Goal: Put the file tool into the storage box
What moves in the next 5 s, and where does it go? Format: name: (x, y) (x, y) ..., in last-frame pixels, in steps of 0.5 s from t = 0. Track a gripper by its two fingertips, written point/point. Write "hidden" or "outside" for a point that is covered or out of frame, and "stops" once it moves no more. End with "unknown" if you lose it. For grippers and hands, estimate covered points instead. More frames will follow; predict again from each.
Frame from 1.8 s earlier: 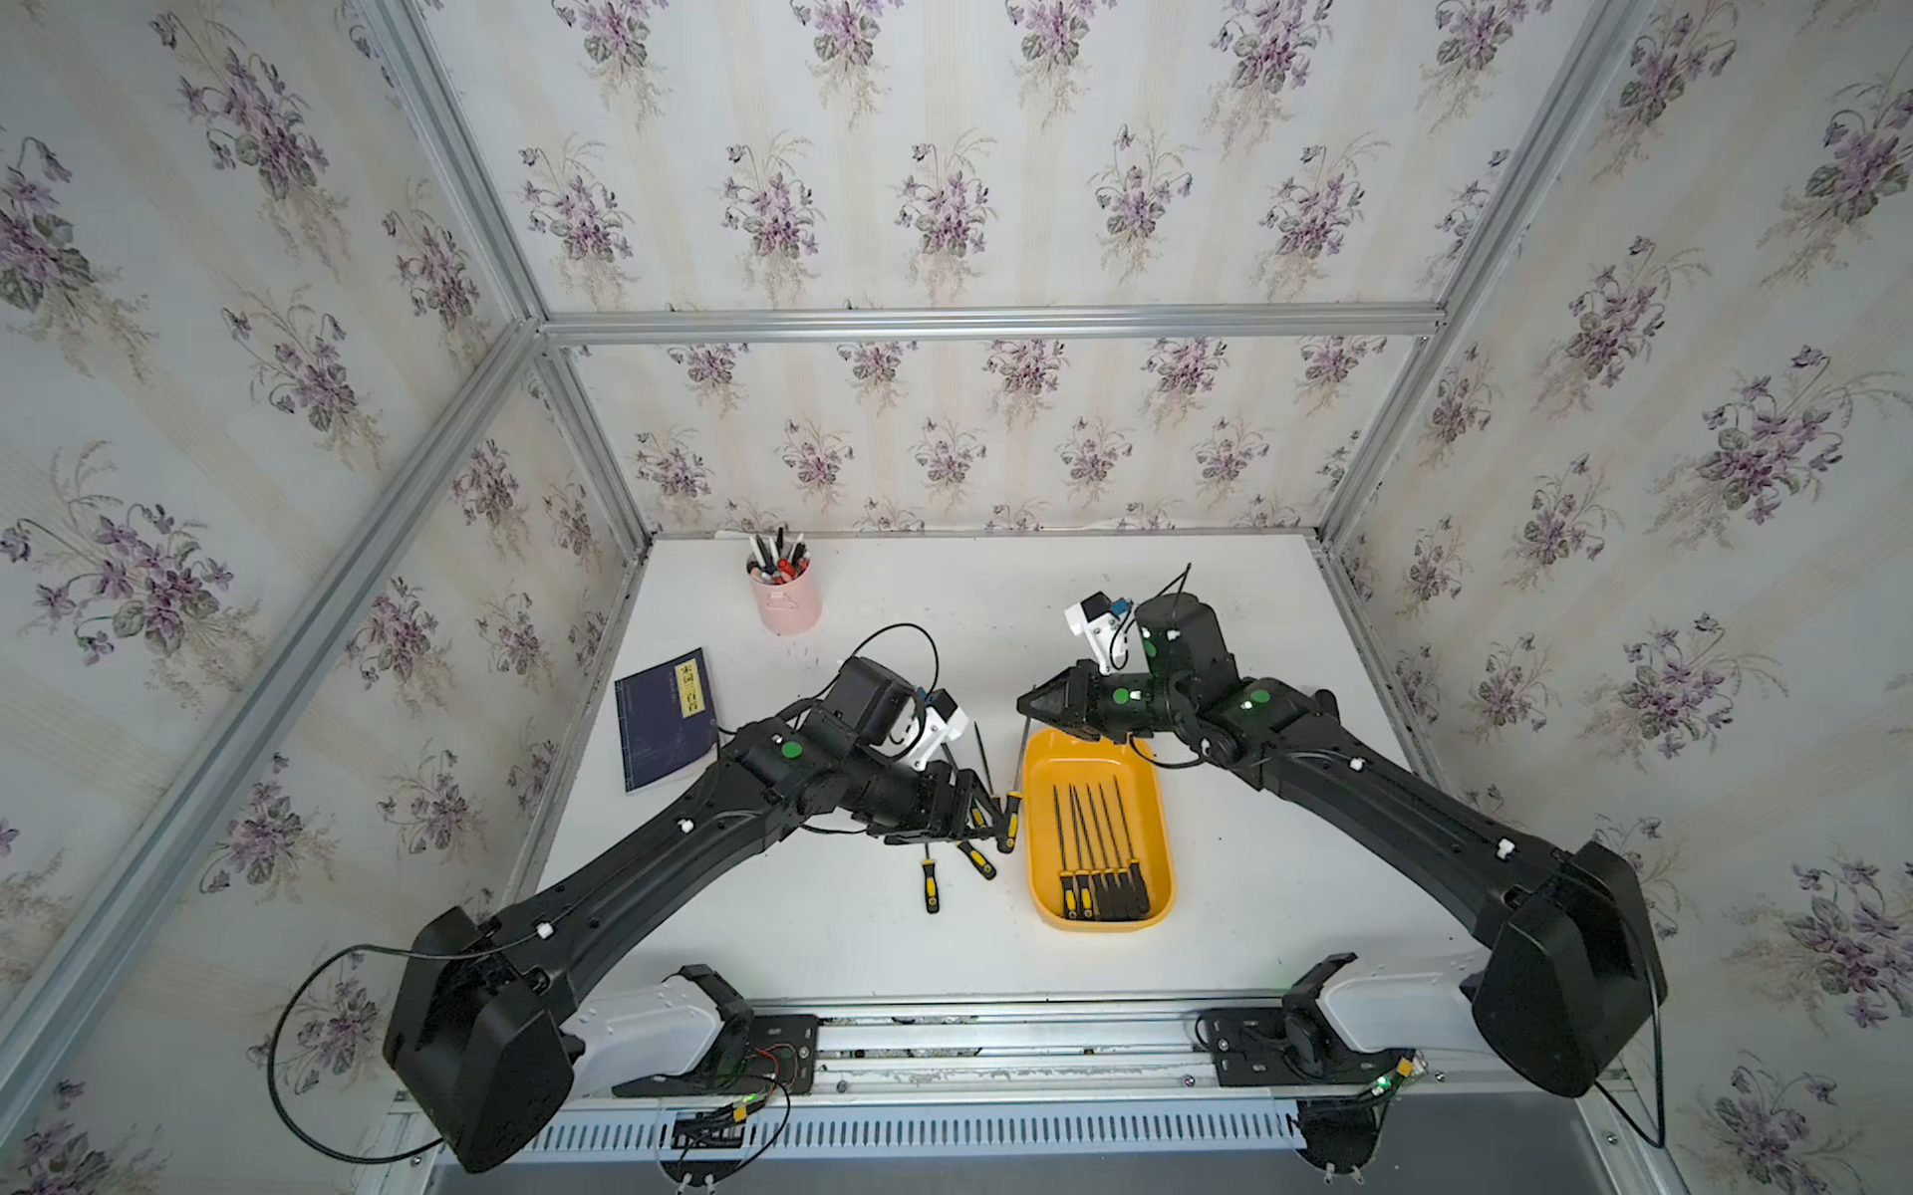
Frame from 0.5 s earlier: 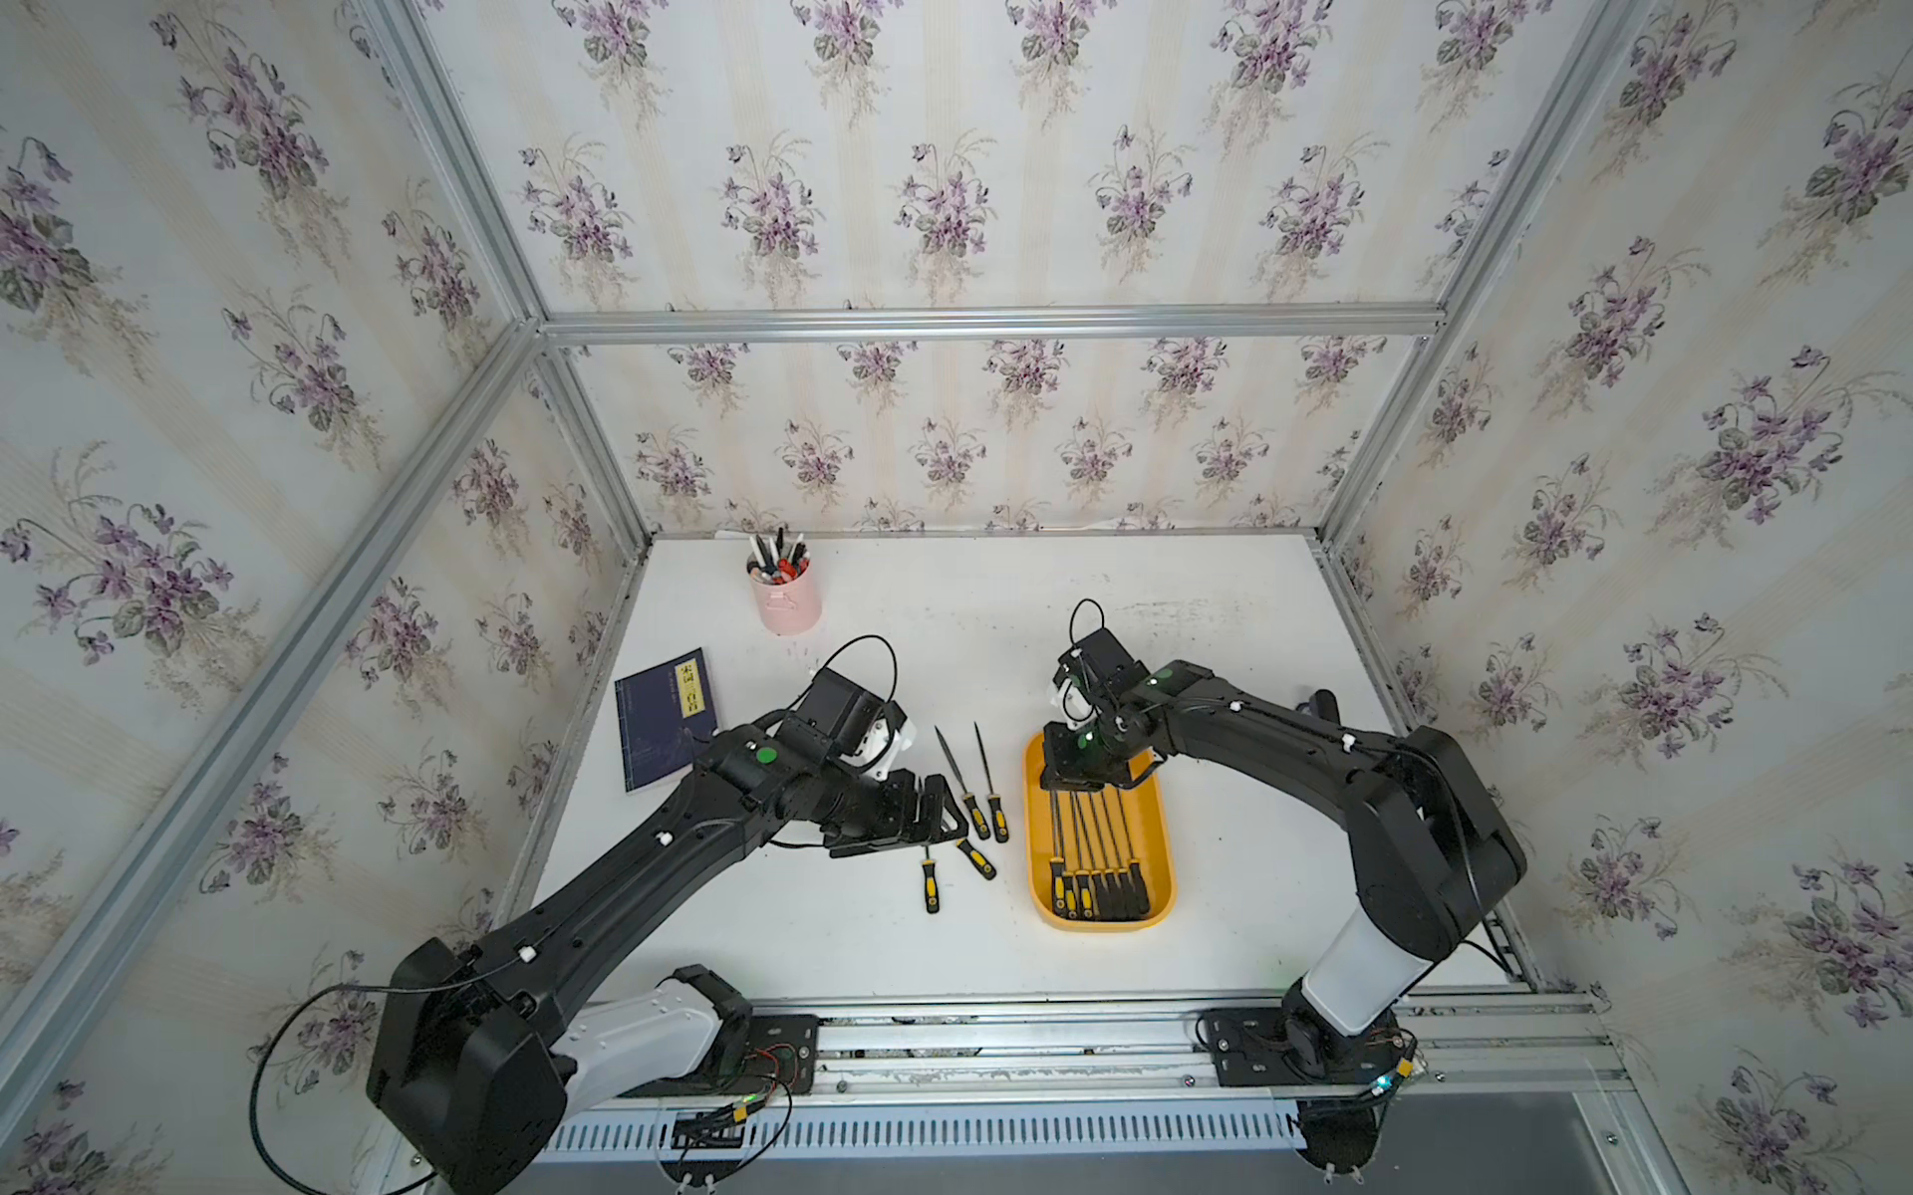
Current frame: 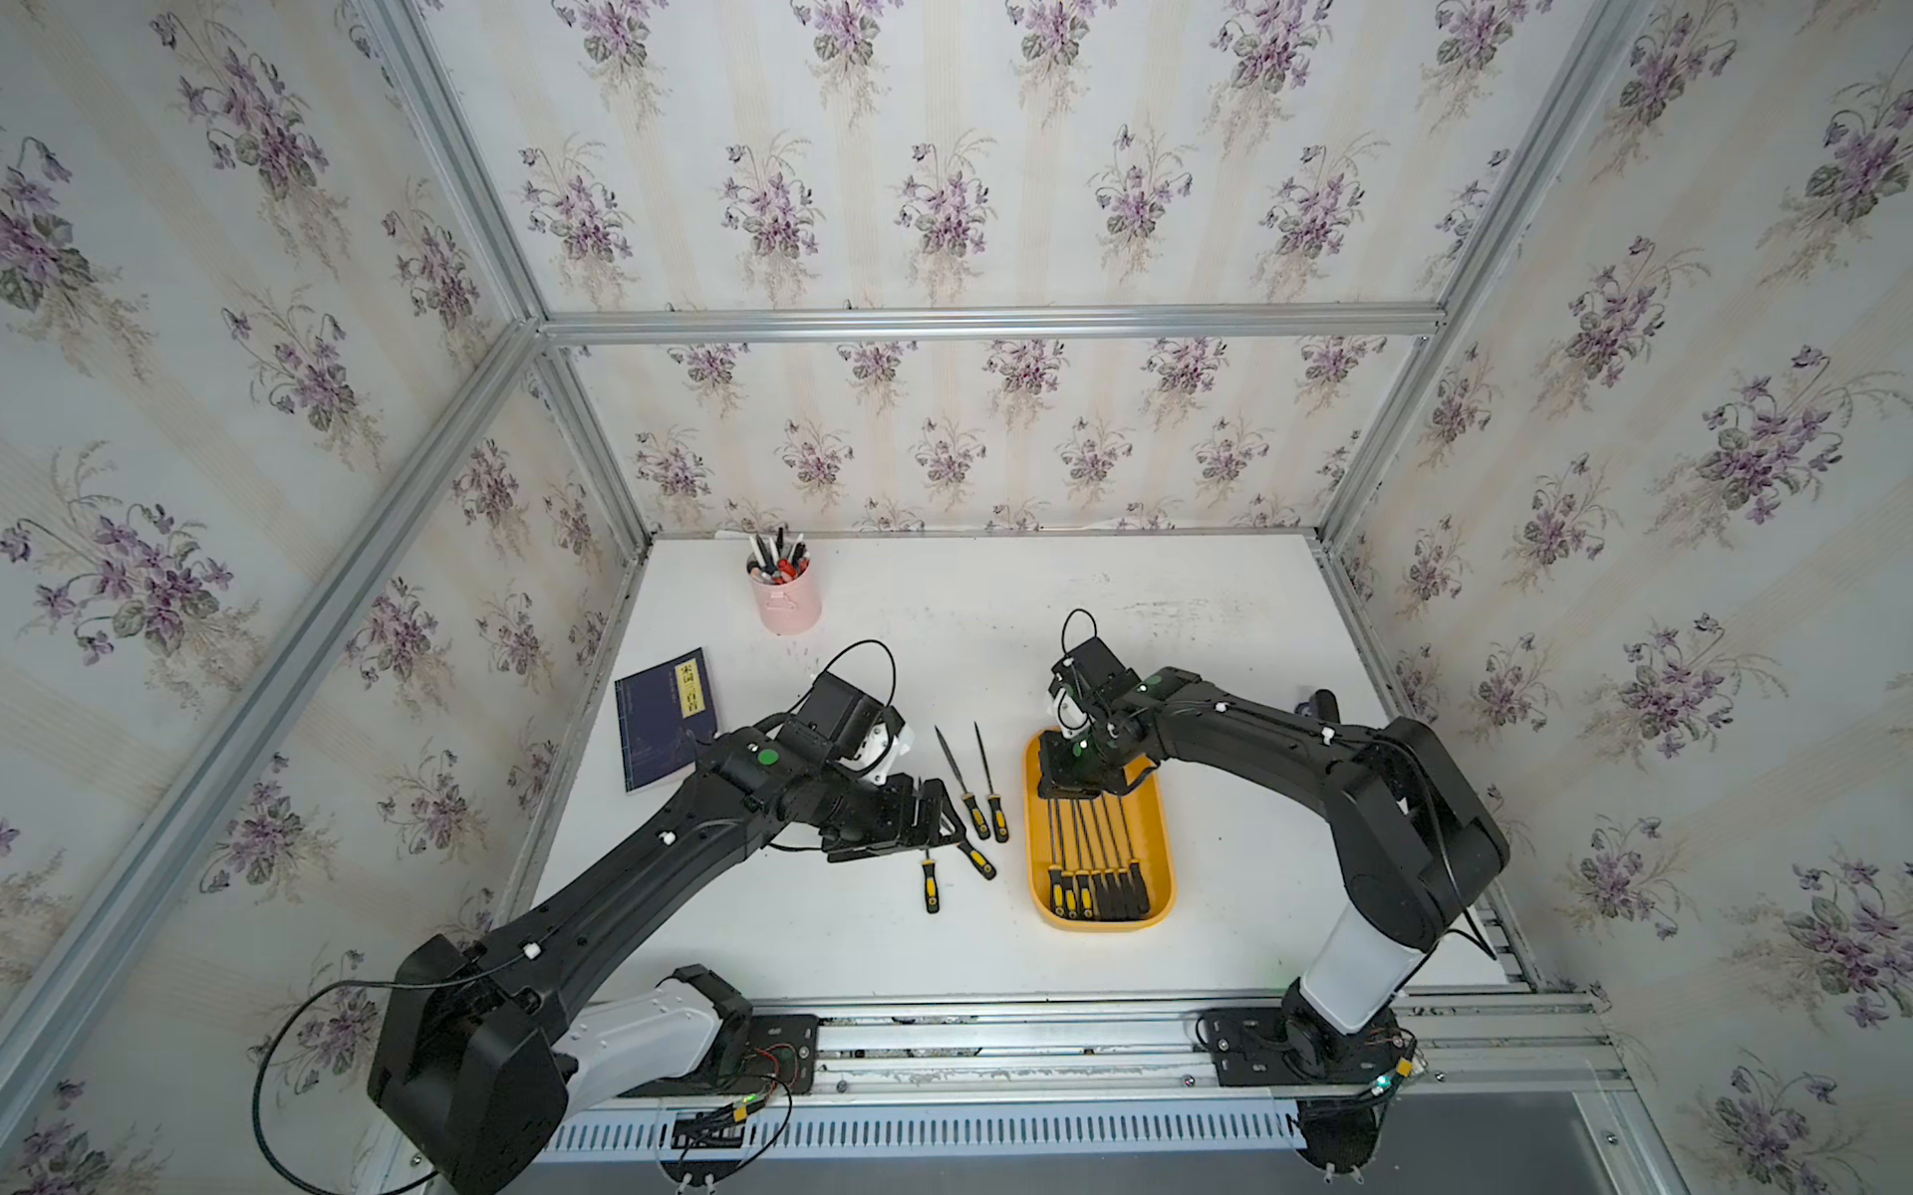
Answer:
file with black and yellow handle: (927, 857) (927, 857) (927, 857) (927, 857) (927, 857) (927, 857) (924, 859) (905, 861) (872, 856) (888, 819) (968, 782)
robot's left gripper: (895, 846)/(963, 835) (893, 852)/(961, 840) (892, 854)/(959, 843) (891, 855)/(958, 844) (887, 847)/(956, 835) (891, 851)/(942, 845) (903, 885)/(940, 885) (886, 901)/(898, 901) (868, 875)/(879, 876) (864, 847)/(876, 849) (968, 825)/(979, 825)
robot's right gripper: (1040, 793)/(1043, 793) (1039, 800)/(1042, 800) (1038, 803)/(1042, 803) (1033, 802)/(1045, 803) (1028, 760)/(1041, 761) (1048, 735)/(1062, 736) (1053, 734)/(1066, 736) (1052, 735)/(1065, 736) (1051, 745)/(1065, 745) (1053, 752)/(1066, 753) (1018, 698)/(1030, 704)

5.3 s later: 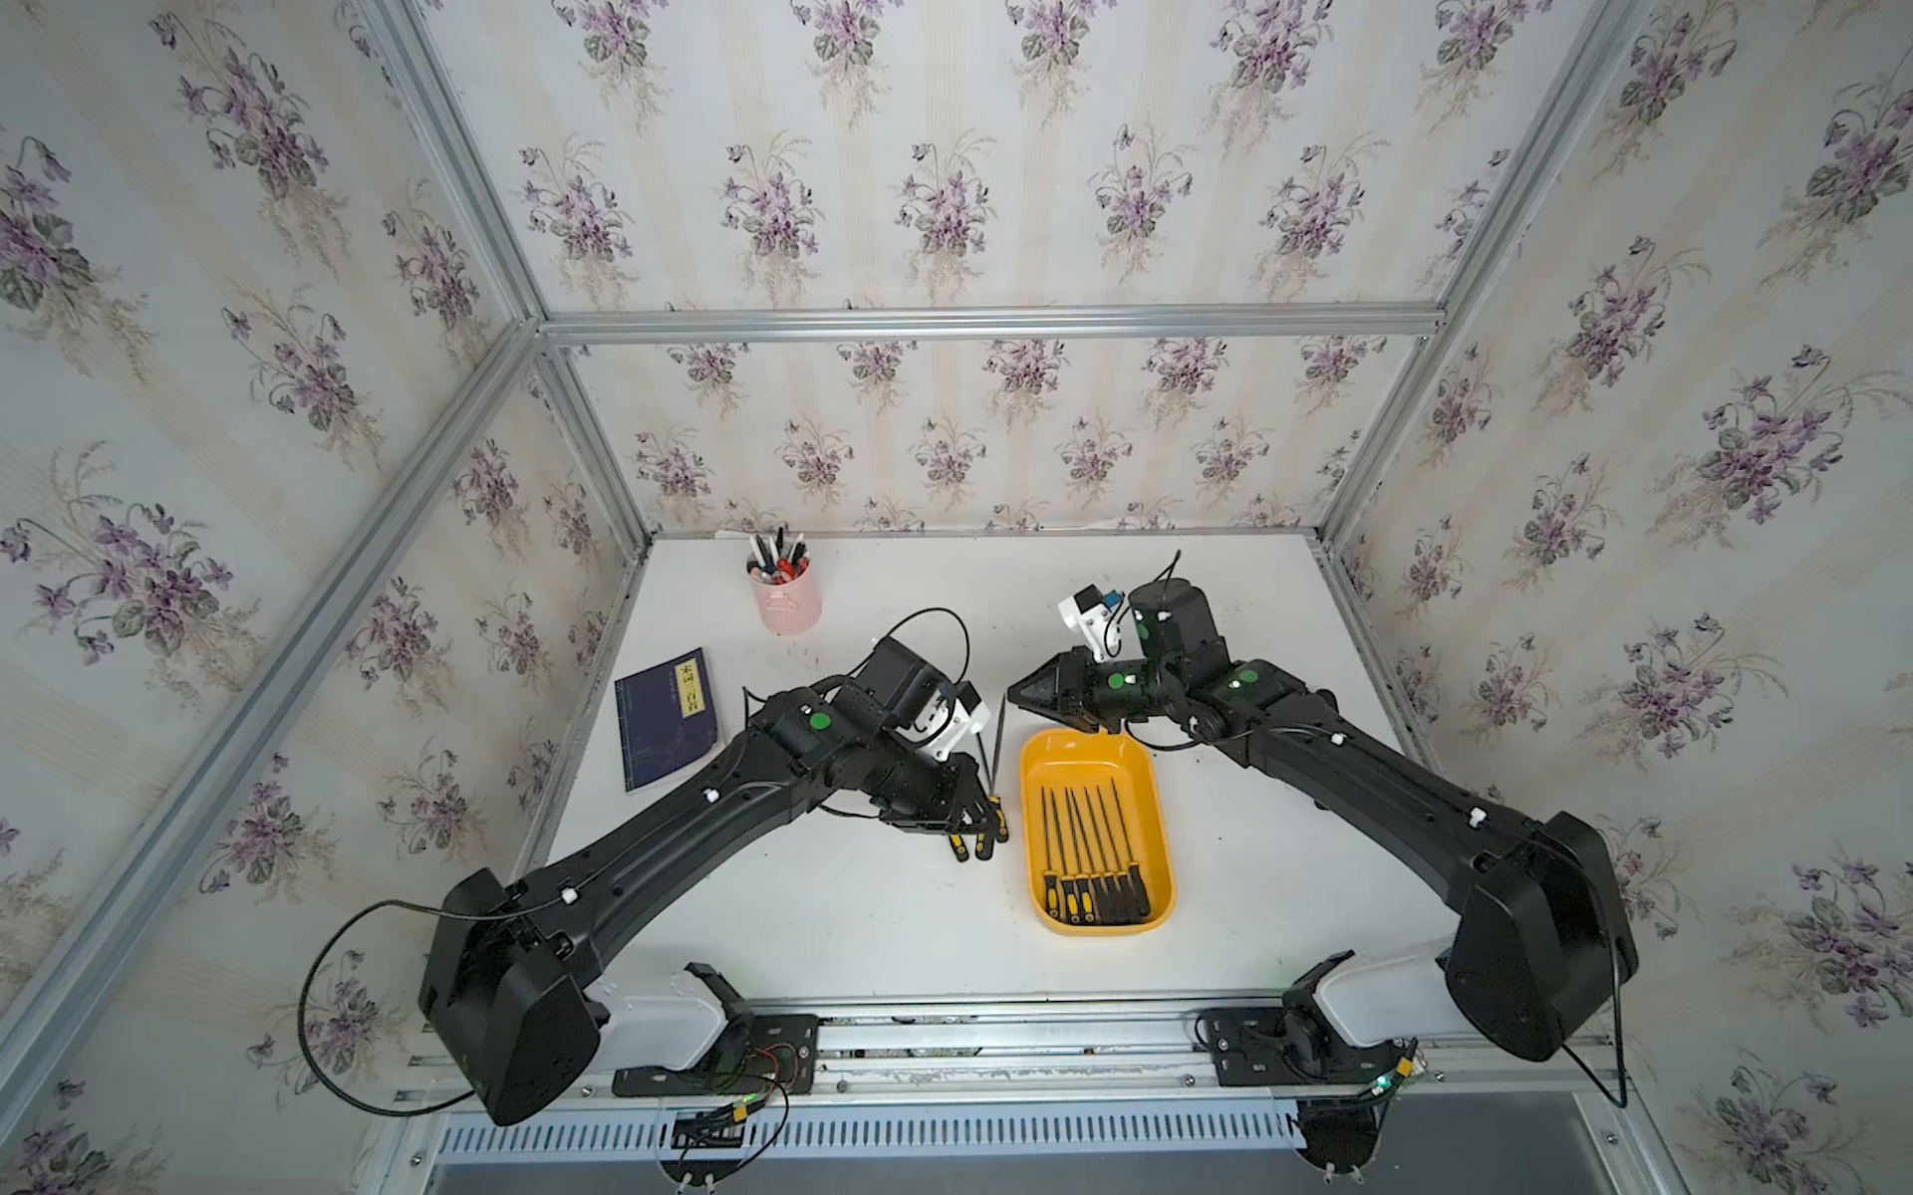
file with black and yellow handle: (992, 780) (992, 783) (1001, 789) (1093, 815) (1124, 845) (1138, 862) stops
robot's left gripper: (987, 825)/(997, 825) (990, 826)/(1000, 826) (984, 829)/(1004, 828) (954, 816)/(1016, 810) (938, 820)/(1003, 813) (931, 821)/(997, 814) (925, 828)/(991, 821) (922, 833)/(988, 825) (908, 848)/(969, 830) (921, 849)/(965, 833) (933, 851)/(970, 838)
robot's right gripper: (1009, 695)/(1020, 702) (989, 708)/(1001, 714) (999, 710)/(1001, 710) (1079, 746)/(1082, 746) (1120, 788)/(1122, 788) (1121, 800)/(1123, 799) (1120, 804)/(1126, 804) (1112, 786)/(1128, 786) (1102, 728)/(1119, 728) stops

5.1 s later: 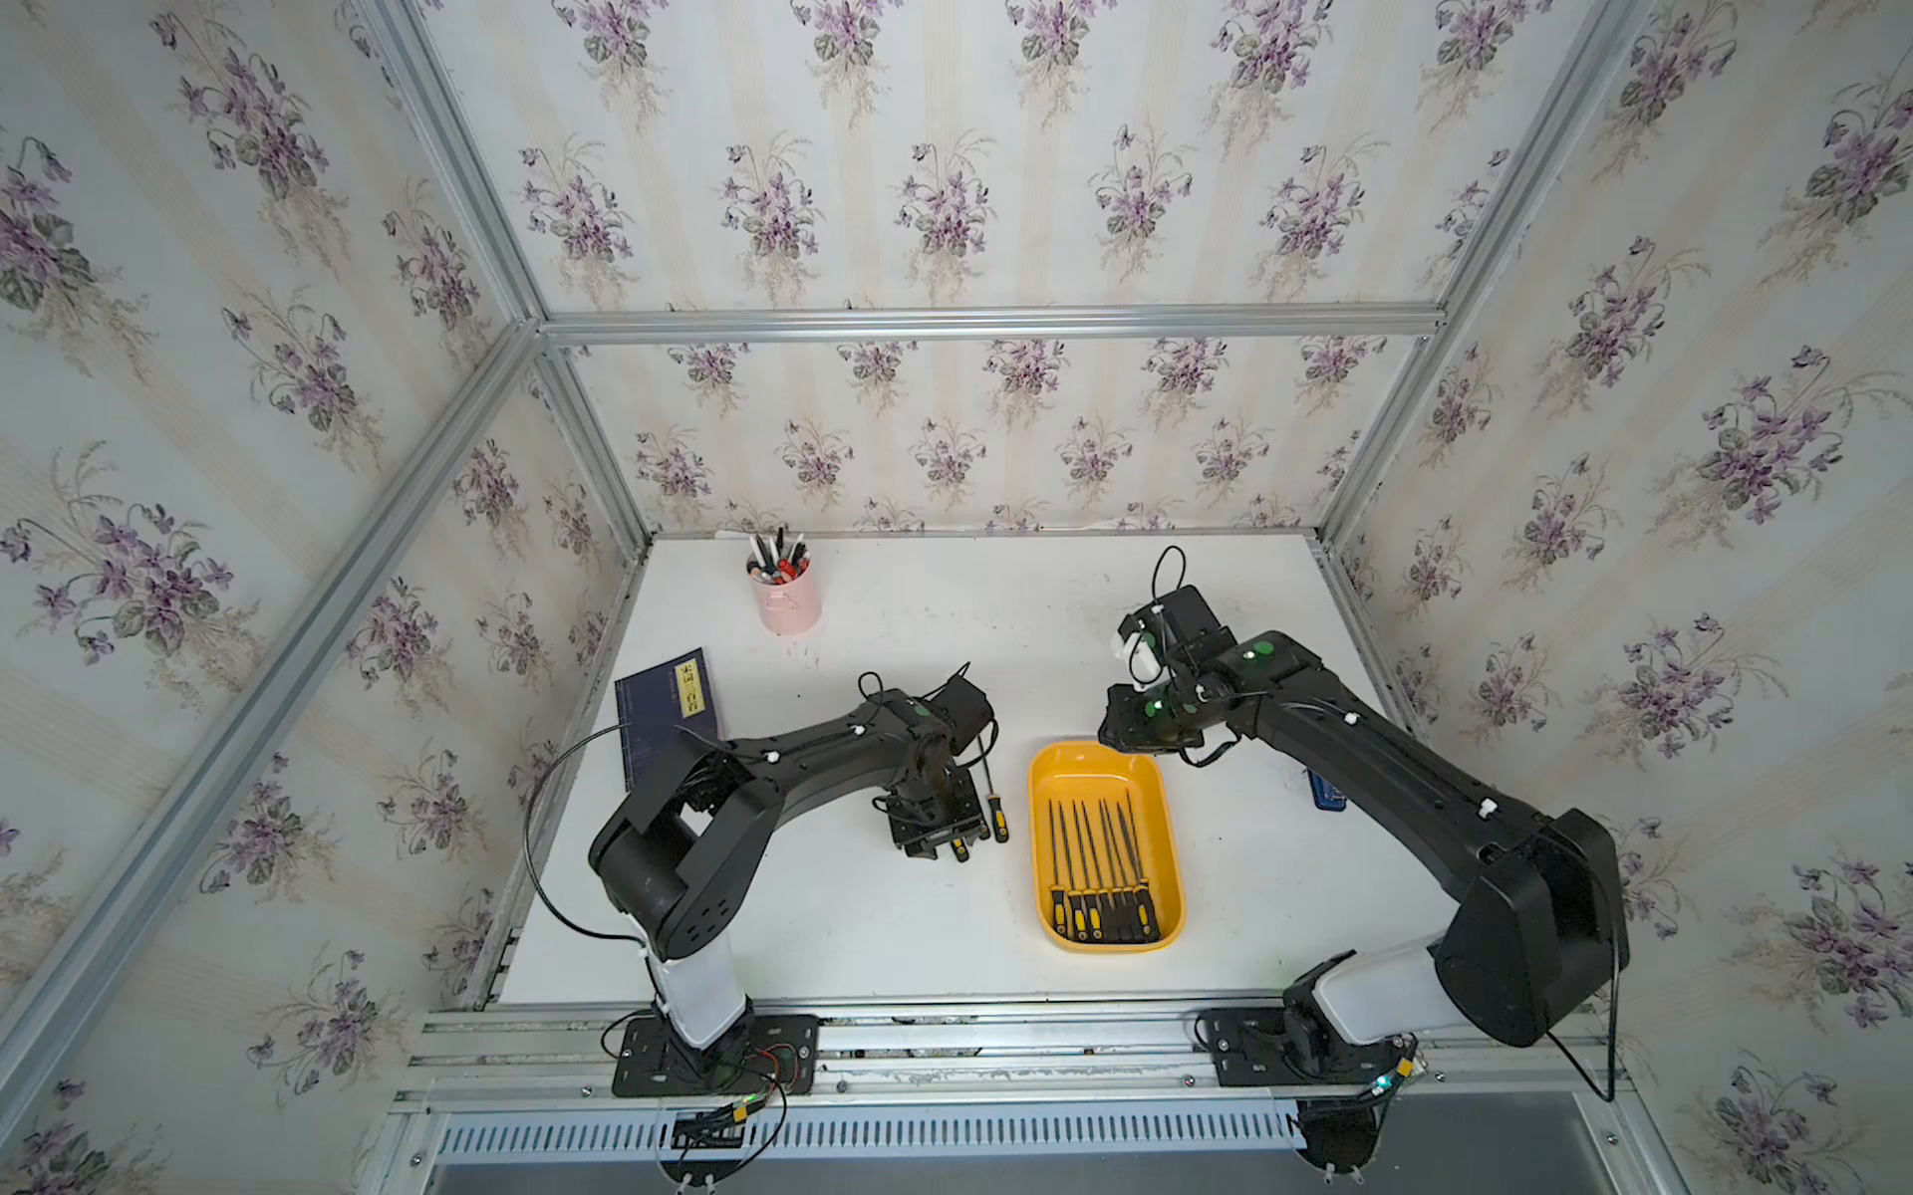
file with black and yellow handle: (945, 816) (933, 819) (951, 774) (1001, 756) (1010, 760) (1048, 777) (1099, 806) (1125, 849) (1125, 867) stops
robot's left gripper: (936, 855)/(970, 843) (932, 866)/(944, 863) (949, 832)/(962, 831) (990, 830)/(1001, 830) (1001, 832)/(1012, 832) (999, 833)/(1018, 832) (953, 817)/(1018, 806) (937, 828)/(1003, 815) (930, 831)/(997, 817) stops
robot's right gripper: (1101, 737)/(1118, 737) (1102, 744)/(1119, 744) (1077, 731)/(1095, 733) (1026, 689)/(1039, 697) (1010, 680)/(1022, 688) (1011, 686)/(1013, 687) (1094, 731)/(1097, 732) (1114, 793)/(1117, 793) (1108, 800)/(1111, 800) stops

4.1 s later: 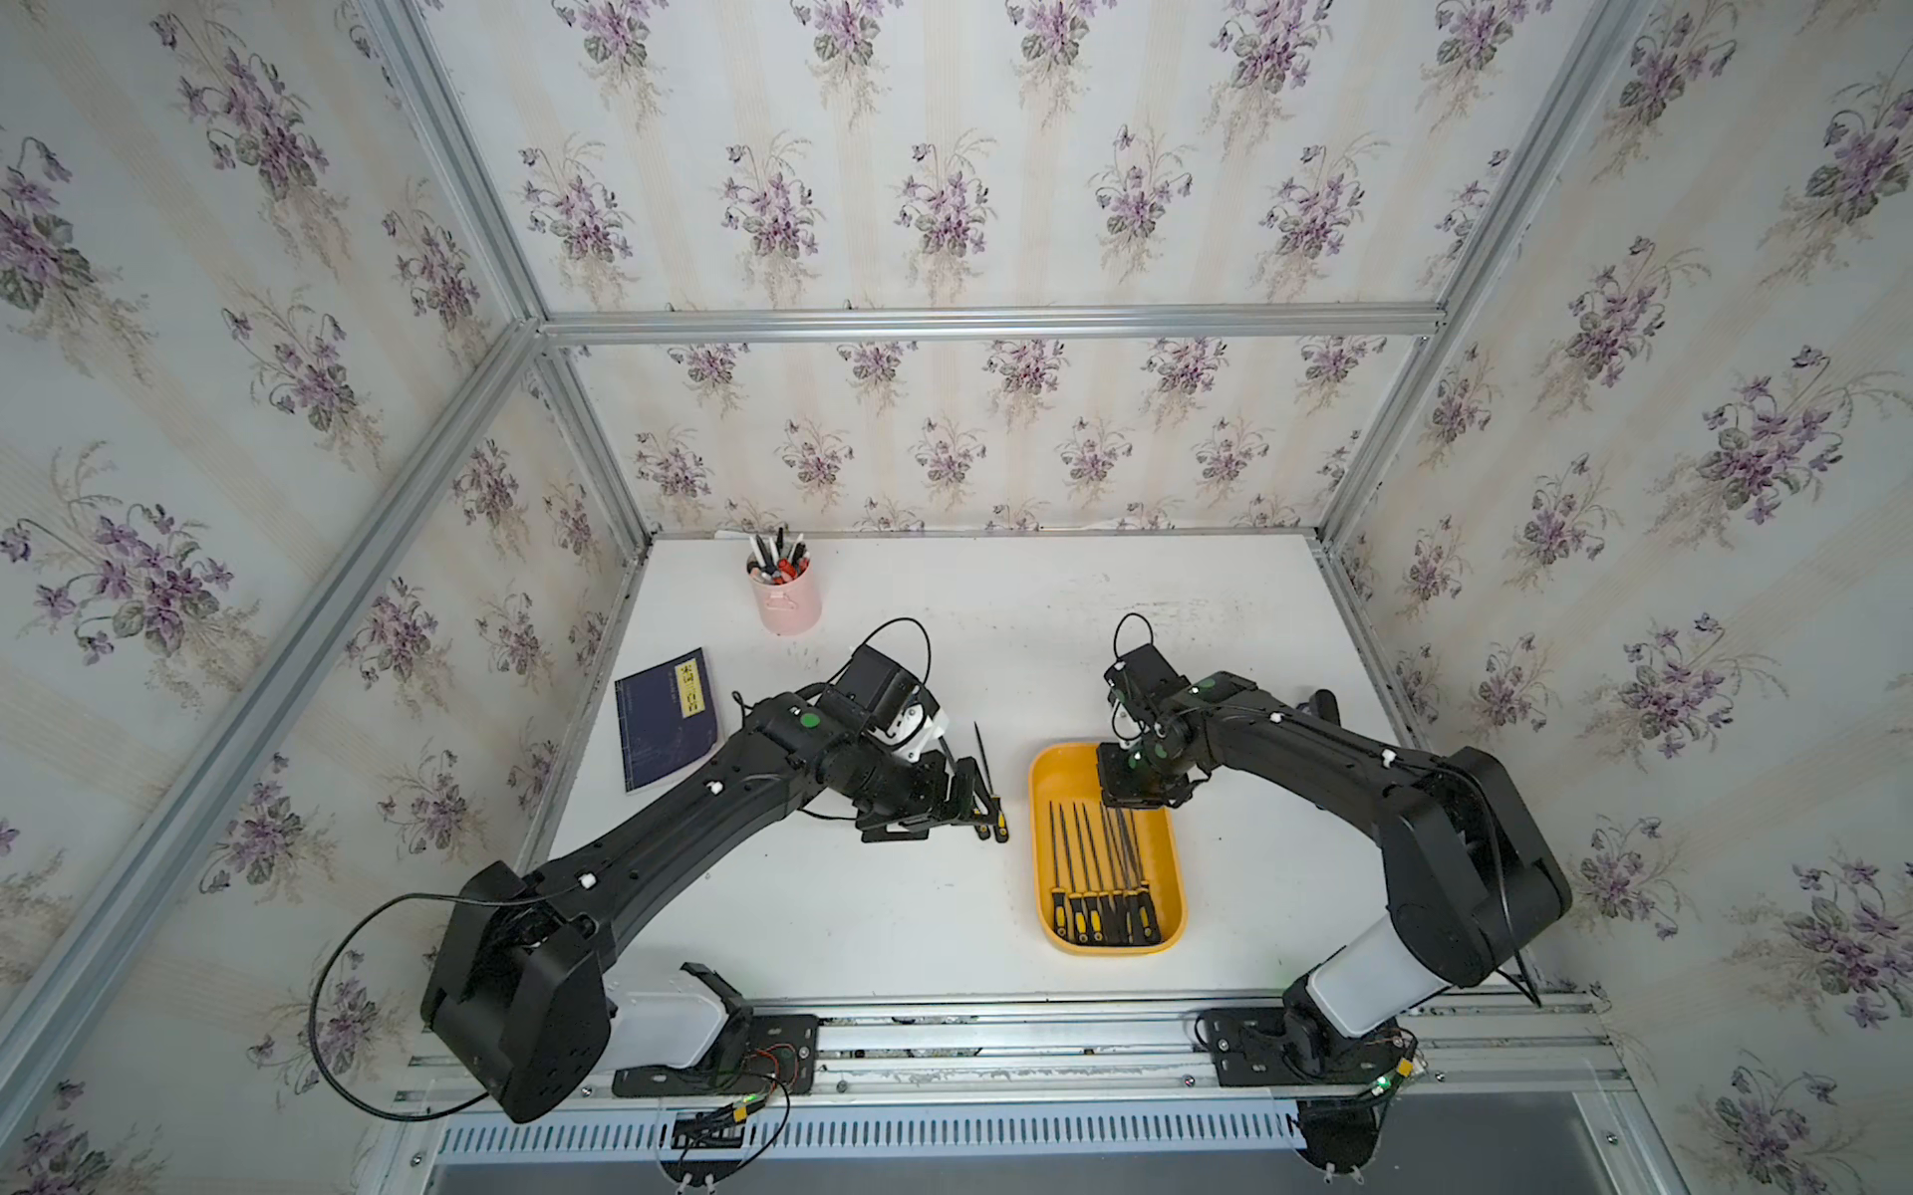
file with black and yellow handle: (962, 786) (962, 786) (962, 786) (962, 786) (962, 786) (963, 786) (961, 786) (949, 785) (988, 765) (1029, 754) (1031, 759)
robot's left gripper: (929, 832)/(996, 818) (925, 837)/(992, 823) (924, 837)/(991, 823) (927, 834)/(972, 818) (940, 825)/(980, 814) (955, 824)/(990, 815) (960, 825)/(982, 819) (939, 823)/(951, 821) (990, 811)/(1001, 809) (1025, 803)/(1035, 801) (1027, 807)/(1037, 805)
robot's right gripper: (1110, 802)/(1112, 802) (1103, 813)/(1109, 813) (1098, 798)/(1110, 798) (1087, 752)/(1101, 752) (1095, 760)/(1108, 759) (1101, 768)/(1115, 768) (1102, 773)/(1115, 773) (1097, 768)/(1110, 767) (1085, 720)/(1100, 723) (1054, 685)/(1068, 694) (1034, 686)/(1047, 695)

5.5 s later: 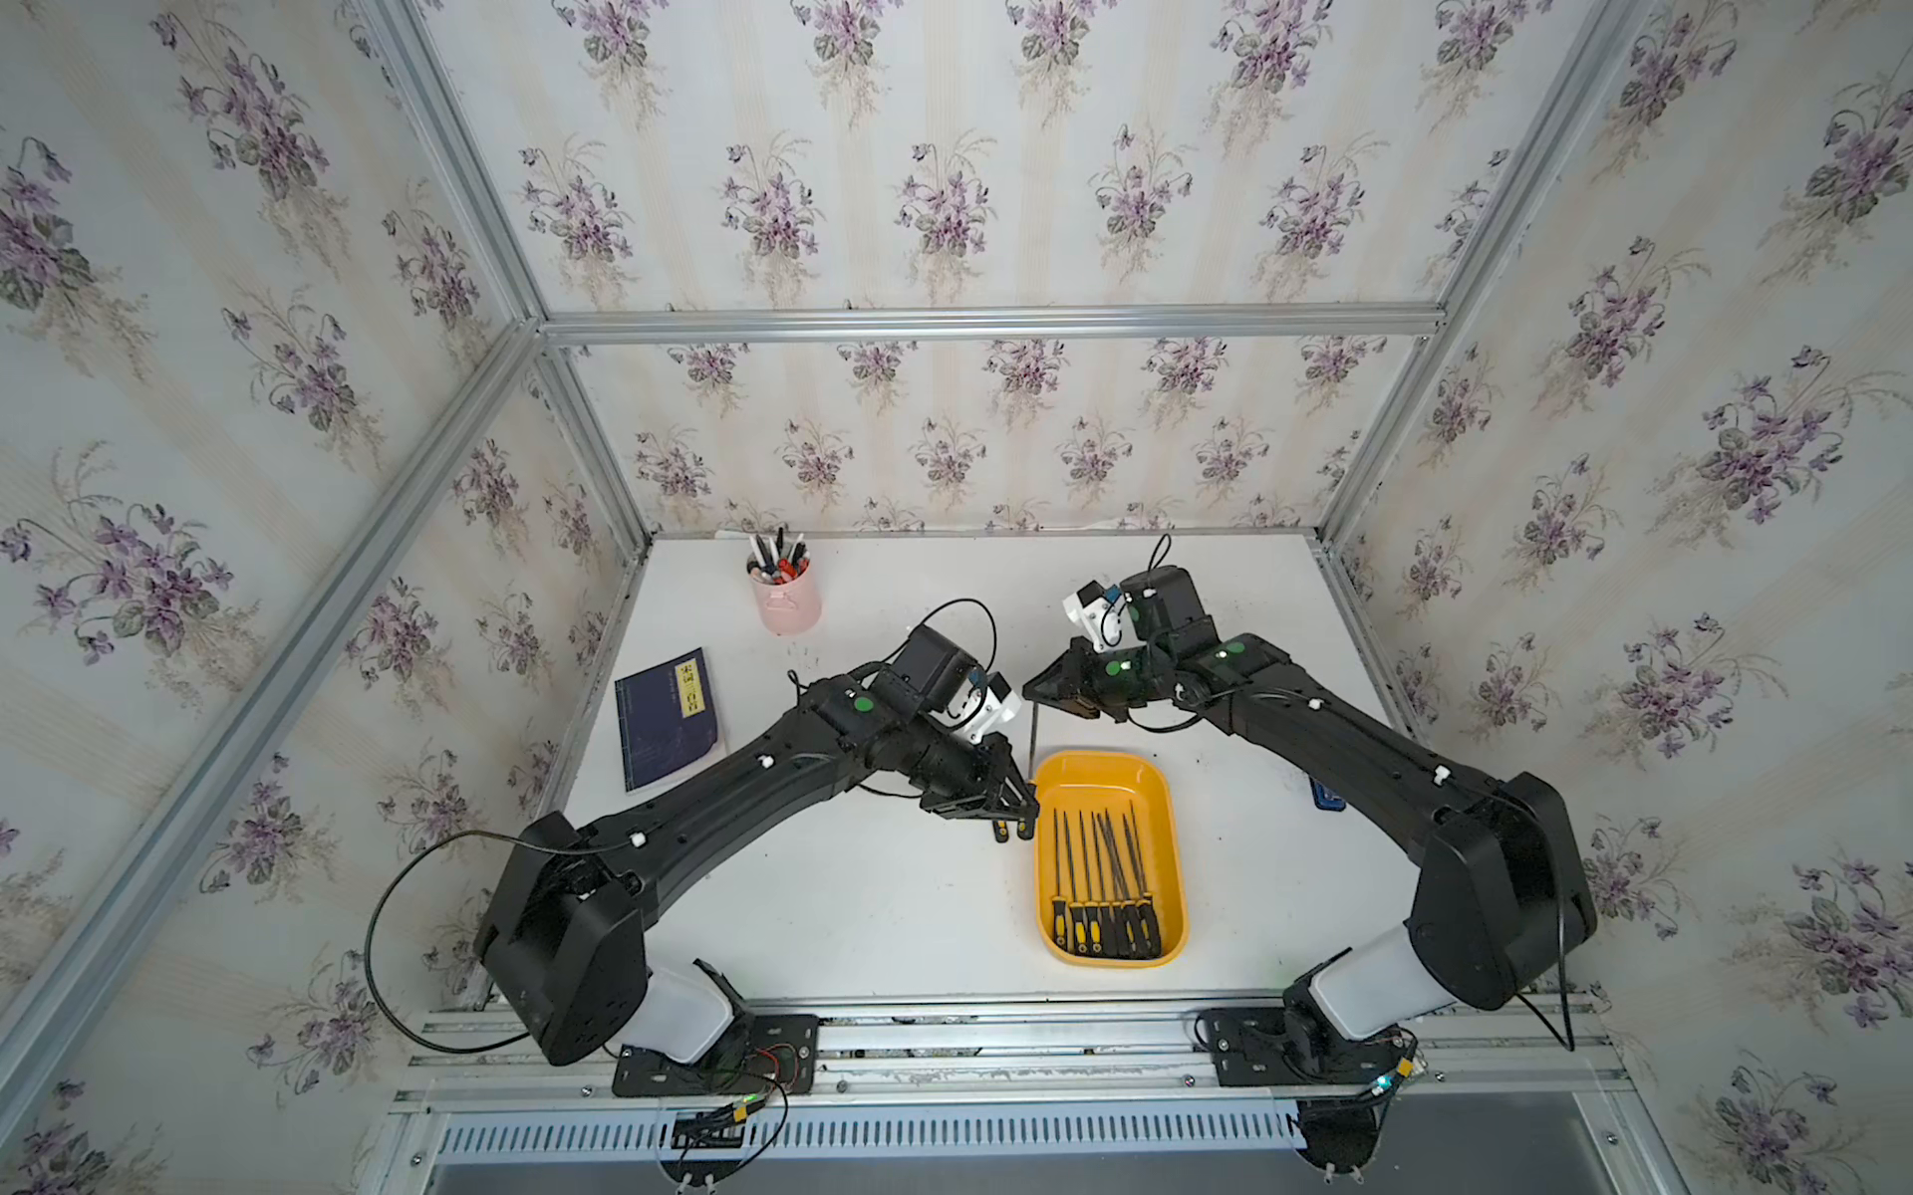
file with black and yellow handle: (1031, 765) (1070, 792) (1112, 839) (1115, 873) stops
file with black and yellow handle: (989, 786) (989, 786) (989, 786) (989, 786) (989, 786) (989, 786) (989, 786) (989, 786) (988, 786) (980, 786) (950, 786)
robot's left gripper: (1026, 811)/(1036, 809) (990, 815)/(1045, 804) (964, 815)/(1024, 803) (952, 824)/(1012, 811) (945, 830)/(1005, 817) (939, 835)/(1000, 822) (938, 837)/(999, 823) (946, 828)/(1006, 808) (964, 821)/(1010, 804) (973, 832)/(994, 826) (945, 833)/(956, 831)
robot's right gripper: (1027, 693)/(1028, 693) (1058, 712)/(1060, 713) (1098, 775)/(1100, 776) (1091, 806)/(1094, 806) (1090, 817)/(1093, 817) (1090, 821)/(1096, 821) (1083, 797)/(1096, 798) (1074, 746)/(1088, 748) (1081, 750)/(1096, 751) stops

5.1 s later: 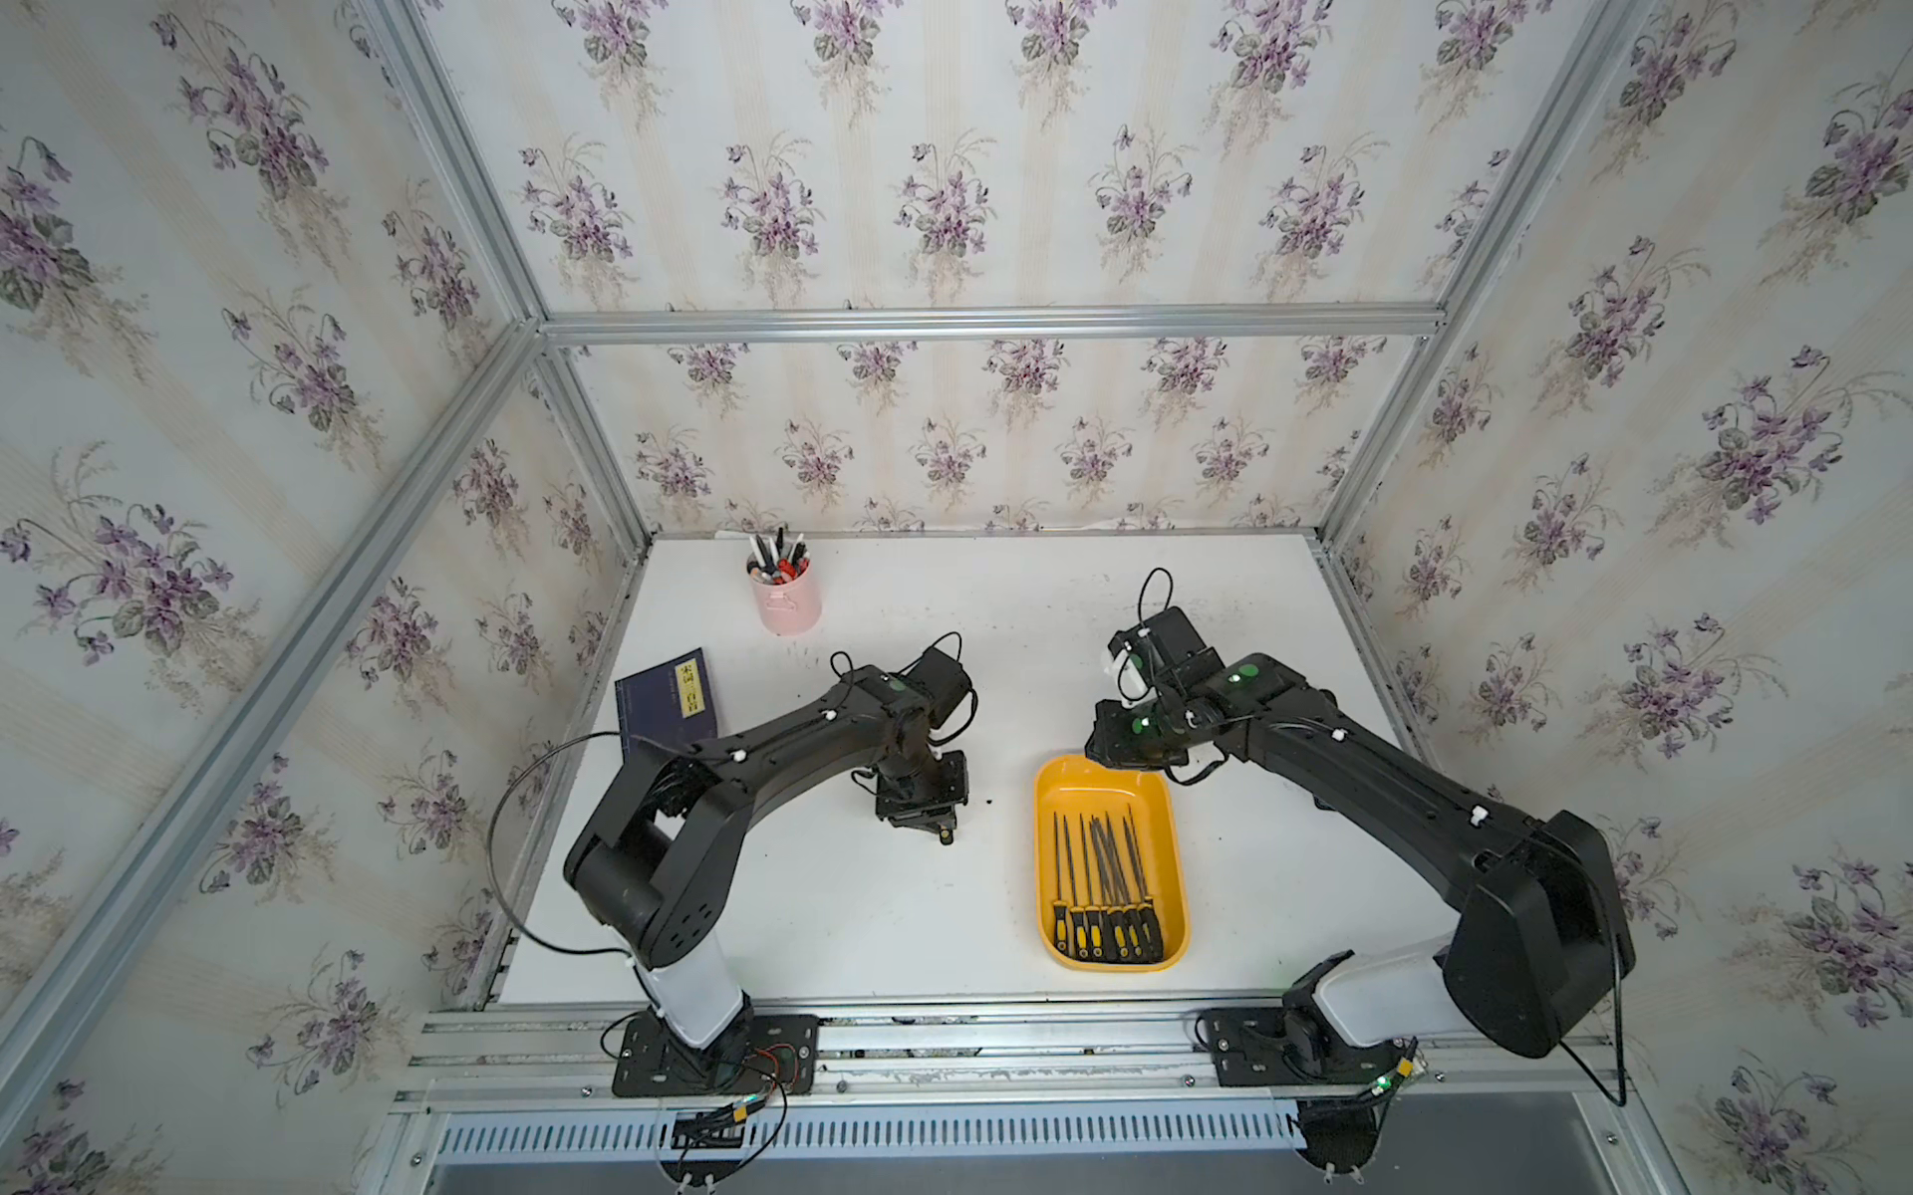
file with black and yellow handle: (942, 786) (994, 759) (1012, 767) (1016, 773) (1055, 803) (1092, 836) (1096, 861) (1100, 884) stops
robot's left gripper: (943, 827)/(954, 825) (991, 812)/(1001, 811) (1006, 817)/(1017, 816) (1009, 820)/(1019, 820) (1001, 818)/(1035, 816) (968, 810)/(1020, 803) (960, 815)/(1013, 807) (955, 820)/(1008, 812) (953, 822)/(1007, 813) (956, 809)/(1010, 801) (793, 669)/(862, 646)
robot's right gripper: (1087, 751)/(1102, 752) (1051, 707)/(1069, 714) (1019, 697)/(1036, 705) (1018, 701)/(1024, 704) (1033, 708)/(1035, 709) (1075, 779)/(1078, 779) (1080, 813)/(1083, 813) (1080, 826)/(1083, 826) (1078, 825)/(1089, 825) (1066, 779)/(1084, 780) (1211, 632)/(1275, 649)

